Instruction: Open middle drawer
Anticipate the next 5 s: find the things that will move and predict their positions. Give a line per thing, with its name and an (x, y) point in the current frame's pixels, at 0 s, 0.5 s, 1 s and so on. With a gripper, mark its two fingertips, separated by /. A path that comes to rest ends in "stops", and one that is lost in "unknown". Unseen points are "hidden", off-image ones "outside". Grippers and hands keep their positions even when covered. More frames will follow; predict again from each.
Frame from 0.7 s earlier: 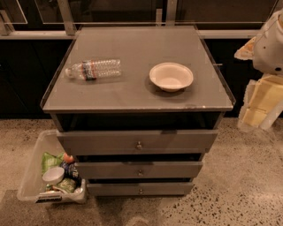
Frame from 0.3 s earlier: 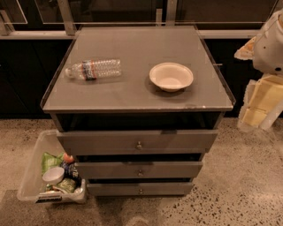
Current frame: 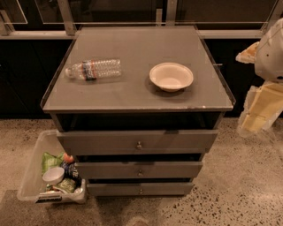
robot gripper: (237, 58)/(242, 133) (220, 91)/(220, 169) (210, 113)/(205, 189) (203, 131)/(194, 201) (197, 148)/(183, 213) (198, 155)/(182, 209) (195, 158)/(180, 208) (189, 159)/(170, 205) (181, 161)/(163, 204) (177, 161)/(159, 203) (177, 159)/(160, 198)

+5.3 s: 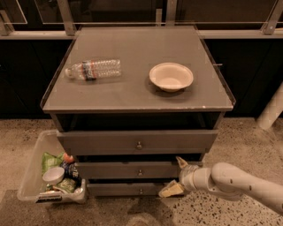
gray drawer with metal knob: (139, 169) (139, 169) (139, 169) (139, 169) (139, 170) (139, 172) (139, 174) (138, 177) (138, 181) stops
robot gripper: (177, 157)/(160, 195) (178, 156)/(161, 192) (180, 155)/(161, 188) (181, 156)/(161, 189) (181, 156)/(162, 190) (183, 158)/(164, 192) (185, 163)/(168, 197) (186, 174)/(174, 210) (187, 185)/(181, 223) (189, 190)/(186, 224) (193, 185)/(186, 224)

